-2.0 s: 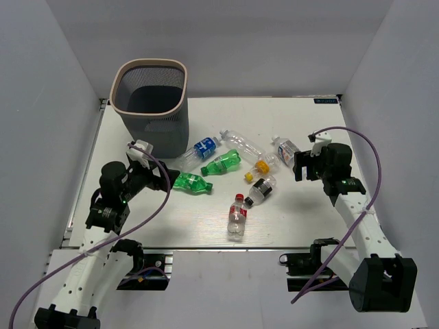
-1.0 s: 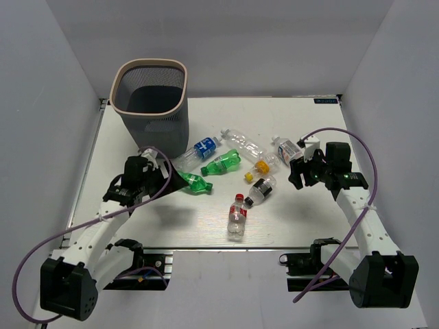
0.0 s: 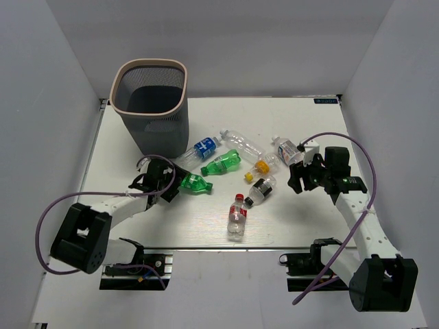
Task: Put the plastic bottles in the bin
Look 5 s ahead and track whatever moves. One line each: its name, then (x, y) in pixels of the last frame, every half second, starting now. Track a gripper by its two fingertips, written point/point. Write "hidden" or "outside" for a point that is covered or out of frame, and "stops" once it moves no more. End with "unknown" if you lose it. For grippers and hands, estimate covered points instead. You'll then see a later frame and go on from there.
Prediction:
green plastic bottle: (191, 183) (193, 185) (207, 164) (221, 130) hidden hidden hidden hidden (162, 127) stops
clear unlabelled bottle: (244, 145) (244, 145) (244, 145) (244, 145) (244, 145) (244, 145) (244, 145) (244, 145) (244, 145) (244, 111) (205, 68)
robot's left gripper: (178, 190)/(188, 173) (185, 185)/(192, 174) (191, 176)/(201, 171) (221, 120)/(231, 125) (167, 68)/(183, 65) (129, 75)/(154, 67) (183, 115)/(200, 124) (182, 170)/(198, 176) (184, 180)/(199, 185) (190, 185)/(205, 190) (193, 189)/(207, 194)
robot's right gripper: (289, 183)/(303, 175) (287, 183)/(301, 176) (284, 184)/(286, 182) (283, 182)/(284, 180) (282, 183)/(284, 180) (269, 171)/(276, 165) (250, 147)/(262, 138) (246, 154)/(258, 145) (247, 155)/(256, 147) (248, 127)/(258, 118) (205, 76)/(214, 62)

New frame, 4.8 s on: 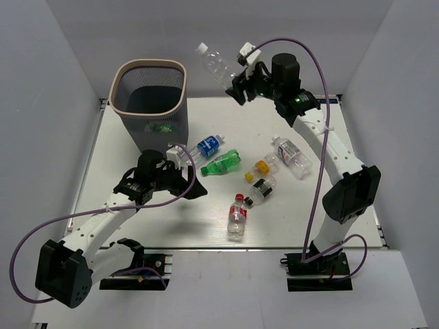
clear unlabelled bottle: (219, 70) (179, 66) (160, 97) (156, 123) (155, 122) (155, 122) (155, 122) (155, 122) (155, 122) (155, 122) hidden
red-label bottle with red cap: (237, 217) (237, 217) (237, 217) (237, 217) (237, 217) (237, 217) (232, 204) (228, 187) hidden (169, 104) hidden
robot's left gripper: (192, 186)/(207, 192) (191, 192)/(206, 197) (190, 193)/(205, 198) (201, 190)/(215, 196) (221, 199)/(238, 206) (229, 217)/(248, 224) (222, 216)/(236, 221) (215, 147)/(232, 152) (163, 69)/(180, 66) (149, 72)/(174, 67) (200, 118)/(216, 127)
robot's right gripper: (227, 90)/(237, 78) (175, 74)/(184, 61) (150, 95)/(160, 76) (185, 63)/(187, 61) (263, 129)/(272, 124) (275, 155)/(287, 150) (276, 157)/(294, 153) (280, 156)/(300, 153) (284, 154)/(303, 150) (287, 159)/(306, 155) (288, 160)/(305, 155)

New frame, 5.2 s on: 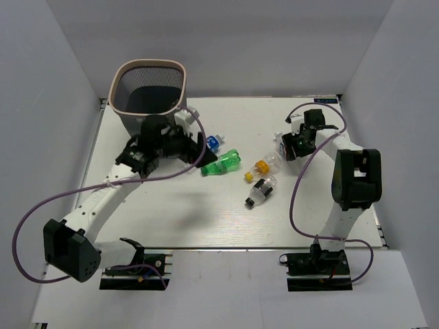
clear bottle with white label: (291, 153) (244, 120) (197, 88) (158, 73) (159, 102) (163, 117) (163, 117) (163, 117) (163, 117) (163, 117) hidden
green plastic bottle: (222, 163) (222, 163) (222, 163) (222, 163) (222, 163) (222, 163) (222, 163) (227, 169) (231, 90) (177, 89) hidden
robot's left gripper: (201, 148)/(216, 157) (195, 193)/(211, 199) (197, 199)/(212, 205) (198, 203)/(213, 209) (204, 187)/(220, 196) (212, 159)/(228, 173) (222, 150)/(236, 165) (225, 164)/(234, 175) (239, 85)/(255, 94) (152, 67)/(173, 64) (169, 67)/(194, 70)
robot's right gripper: (289, 159)/(301, 155) (272, 107)/(283, 98) (189, 63)/(196, 47) (149, 86)/(156, 71) (162, 83)/(168, 74) (263, 108)/(278, 98) (275, 168)/(287, 160) (278, 164)/(286, 159) (281, 166)/(289, 156) (281, 162)/(290, 150) (282, 175)/(279, 154)

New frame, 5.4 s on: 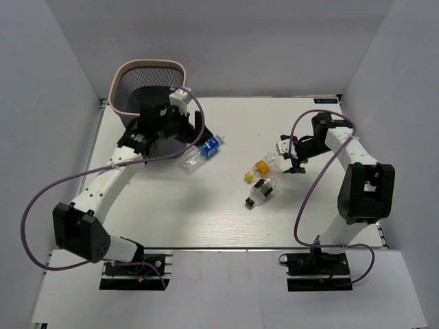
orange-label bottle with yellow cap: (263, 167) (263, 167) (246, 147) (216, 108) (179, 82) (157, 101) hidden hidden hidden hidden hidden
black-label bottle with black cap: (261, 191) (261, 191) (261, 191) (261, 191) (261, 191) (261, 191) (261, 191) (261, 191) (259, 189) (254, 174) hidden
robot's left gripper: (194, 127)/(212, 134) (197, 171)/(213, 177) (196, 175)/(213, 181) (194, 189)/(210, 194) (196, 192)/(212, 198) (196, 196)/(211, 202) (212, 188)/(226, 196) (246, 182)/(261, 194) (253, 183)/(268, 194) (251, 161)/(264, 171) (181, 63)/(201, 63)
robot's right gripper: (283, 172)/(277, 151) (276, 170)/(268, 152) (273, 166)/(267, 157) (250, 116)/(249, 101) (171, 73)/(177, 54) (152, 98)/(160, 78) (186, 59)/(186, 59) (293, 126)/(300, 125) (303, 136)/(310, 135) (301, 148)/(301, 148) (288, 158)/(288, 158)

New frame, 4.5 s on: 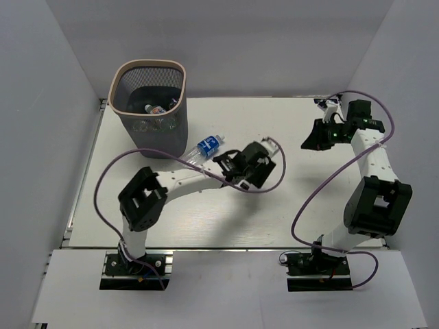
blue-label water bottle: (201, 153) (201, 153) (201, 153) (201, 153) (201, 153) (201, 154) (204, 156) (212, 156) (202, 90) (170, 80) hidden
robot's left gripper: (250, 168)/(263, 178) (186, 63)/(206, 63) (139, 77)/(165, 73) (213, 84)/(230, 94) (218, 137)/(233, 147) (205, 135)/(223, 146) (196, 145)/(213, 156) (200, 152)/(212, 160) (225, 97)/(241, 105) (139, 59)/(160, 56) (158, 74)/(183, 76)
robot's right gripper: (301, 146)/(301, 146) (288, 158)/(288, 158) (287, 161)/(288, 160) (288, 160)/(288, 160) (289, 162)/(289, 161) (289, 164)/(289, 164) (289, 164)/(289, 164) (288, 167)/(290, 166) (289, 168)/(289, 168) (288, 168)/(288, 168) (283, 166)/(297, 159)

